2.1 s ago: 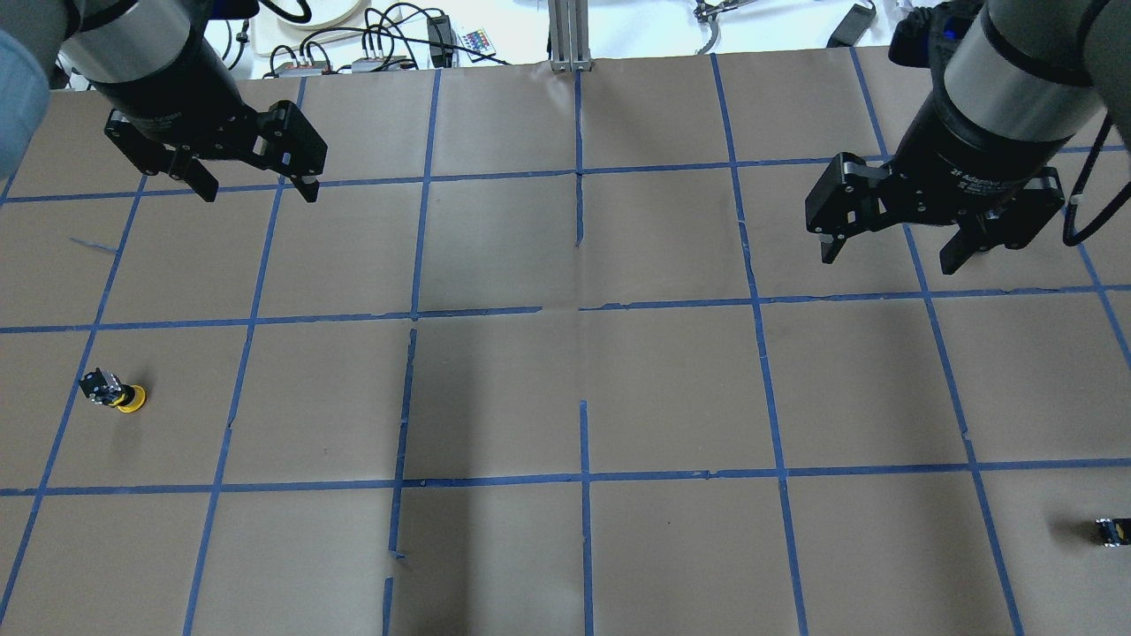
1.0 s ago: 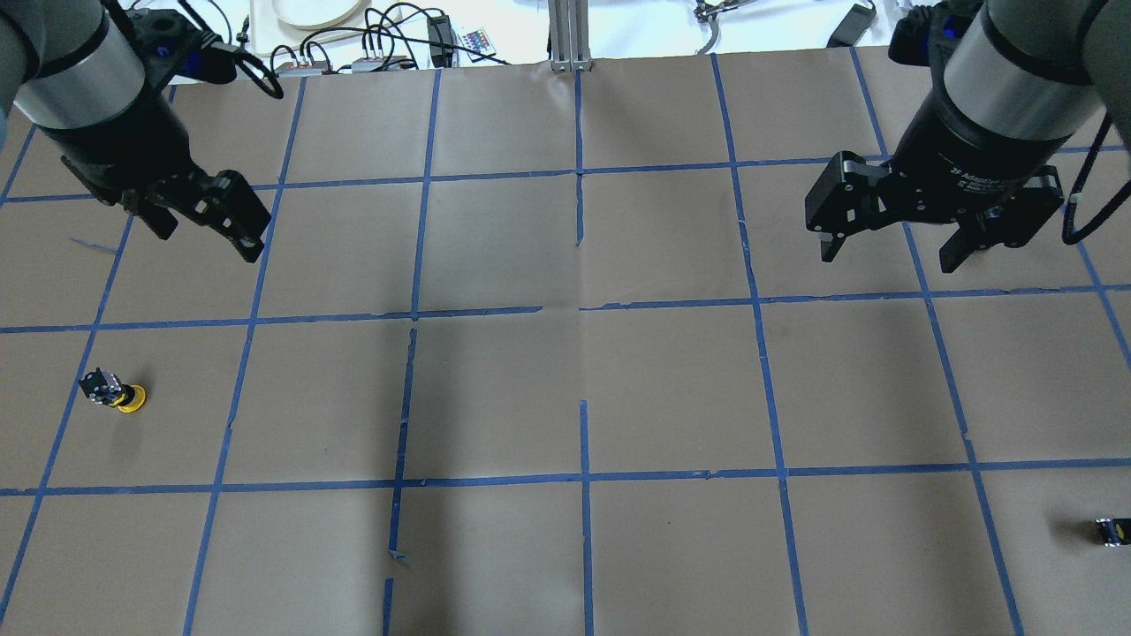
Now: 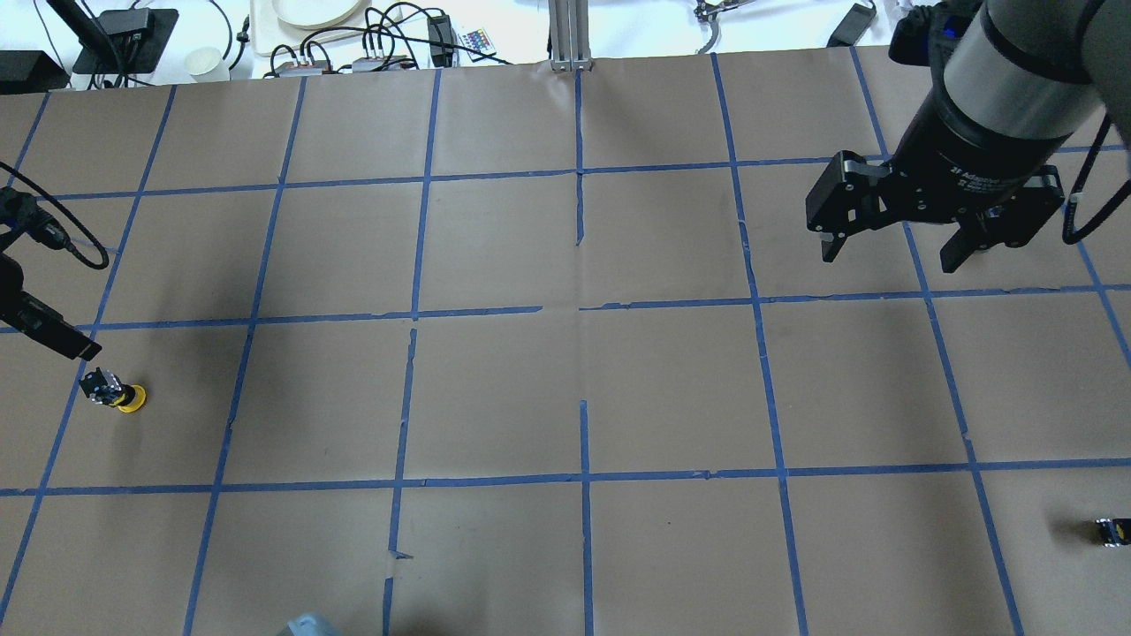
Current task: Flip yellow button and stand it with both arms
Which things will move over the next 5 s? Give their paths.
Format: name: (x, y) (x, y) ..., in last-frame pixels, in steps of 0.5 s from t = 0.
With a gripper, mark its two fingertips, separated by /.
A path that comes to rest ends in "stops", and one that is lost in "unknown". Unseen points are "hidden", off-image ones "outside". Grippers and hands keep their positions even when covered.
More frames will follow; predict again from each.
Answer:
yellow push button: (113, 390) (113, 390) (113, 390) (113, 390) (113, 390) (113, 390) (113, 392) (113, 391) (149, 370) (255, 322) (389, 242)
robot's left gripper: (42, 317)/(92, 352) (66, 347)/(104, 383) (85, 359)/(113, 398) (82, 375)/(112, 415) (86, 377)/(114, 414) (88, 376)/(114, 411) (96, 379)/(117, 407) (96, 382)/(109, 400) (113, 366)/(127, 384) (239, 316)/(253, 325) (382, 248)/(394, 245)
robot's right gripper: (832, 255)/(941, 264) (831, 255)/(940, 264) (829, 254)/(938, 264) (830, 254)/(938, 264) (828, 254)/(937, 264) (829, 260)/(938, 271) (826, 263)/(935, 273) (822, 264)/(930, 275) (811, 272)/(918, 286) (739, 246)/(830, 304) (713, 187)/(771, 280)

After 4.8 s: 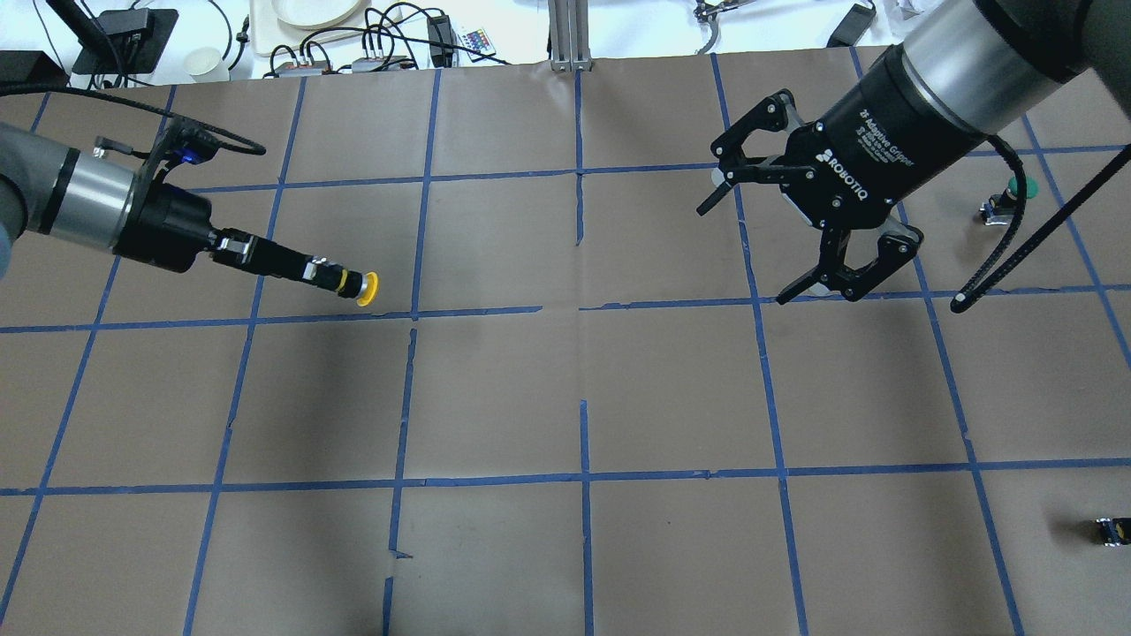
yellow push button: (339, 279) (446, 199) (489, 150) (514, 110) (530, 88) (534, 87) (535, 87) (535, 86) (535, 84) (534, 82) (544, 72)
robot's left gripper: (317, 282)/(330, 285) (440, 208)/(451, 200) (495, 145)/(499, 128) (511, 116)/(509, 85) (530, 107)/(528, 67) (534, 108)/(532, 65) (534, 107)/(532, 64) (535, 108)/(532, 64) (537, 108)/(534, 65) (536, 107)/(534, 63) (535, 122)/(531, 59)
robot's right gripper: (710, 219)/(784, 298) (713, 162)/(758, 264) (692, 133)/(722, 242) (683, 76)/(696, 185) (676, 68)/(691, 175) (643, 78)/(668, 183) (598, 41)/(622, 141) (570, 41)/(594, 138) (568, 49)/(589, 133) (562, 60)/(570, 103) (562, 53)/(570, 95)

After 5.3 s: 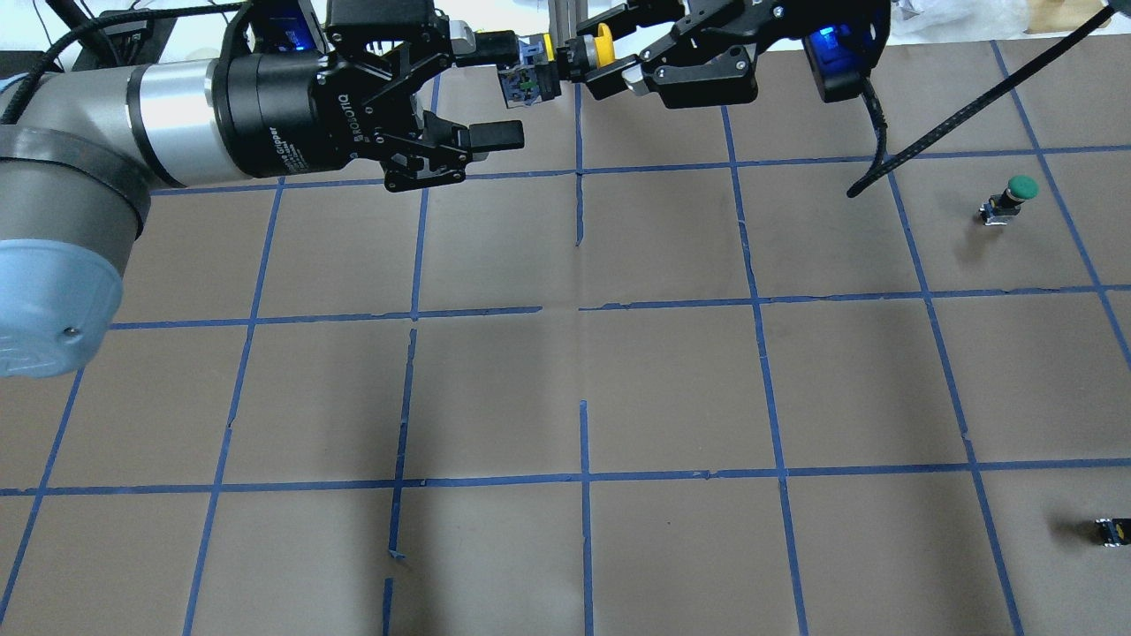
yellow push button: (553, 64) (649, 94) (755, 186) (921, 244) (983, 265) (1035, 282) (1082, 299) (1083, 320) (1071, 333) (1066, 338) (1057, 345)
robot's left gripper: (530, 128)/(525, 47) (522, 152)/(522, 56) (478, 226)/(514, 154) (403, 277)/(473, 247) (300, 238)/(387, 242) (297, 184)/(384, 198) (266, 215)/(351, 219) (245, 209)/(332, 213) (243, 203)/(332, 210) stops
robot's right gripper: (583, 46)/(591, 88) (677, 70)/(690, 112) (768, 161)/(800, 196) (901, 217)/(943, 229) (1028, 241)/(1059, 231) (1071, 272)/(1089, 251) (1074, 307)/(1085, 282) (1080, 331)/(1084, 303) (1070, 344)/(1070, 316) (1070, 350)/(1068, 321) (1059, 357)/(1055, 329)

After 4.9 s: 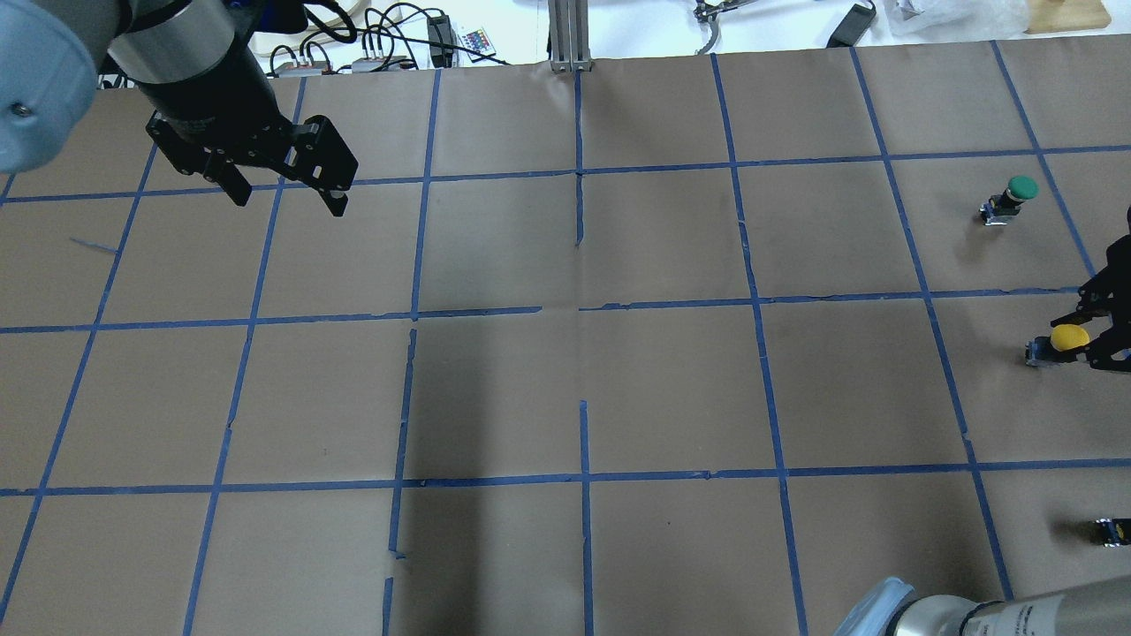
robot's right gripper: (1062, 357)/(1058, 329) (1058, 357)/(1054, 329) (1066, 368)/(1063, 337) (1069, 378)/(1063, 331) (1096, 353)/(1097, 296) (1104, 340)/(1129, 287) (1042, 329)/(1121, 305) (971, 300)/(1071, 307) (909, 269)/(1015, 279) (805, 254)/(911, 259) (785, 297)/(888, 300)

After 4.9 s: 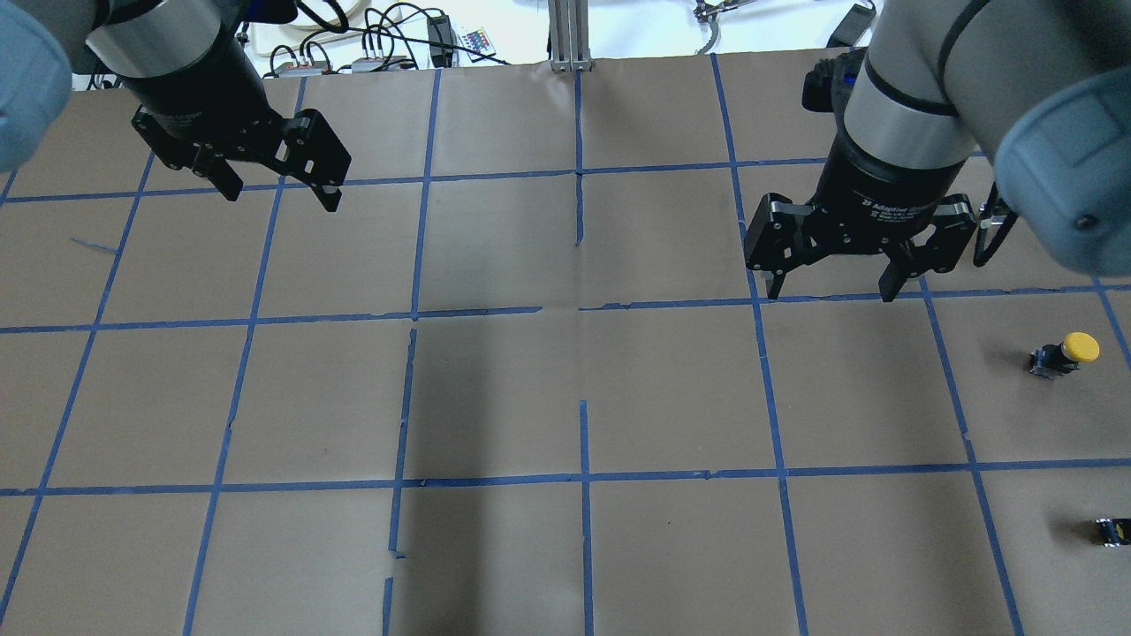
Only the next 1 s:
robot's right gripper: (779, 293)/(883, 295) (824, 290)/(928, 300) (832, 286)/(936, 298)

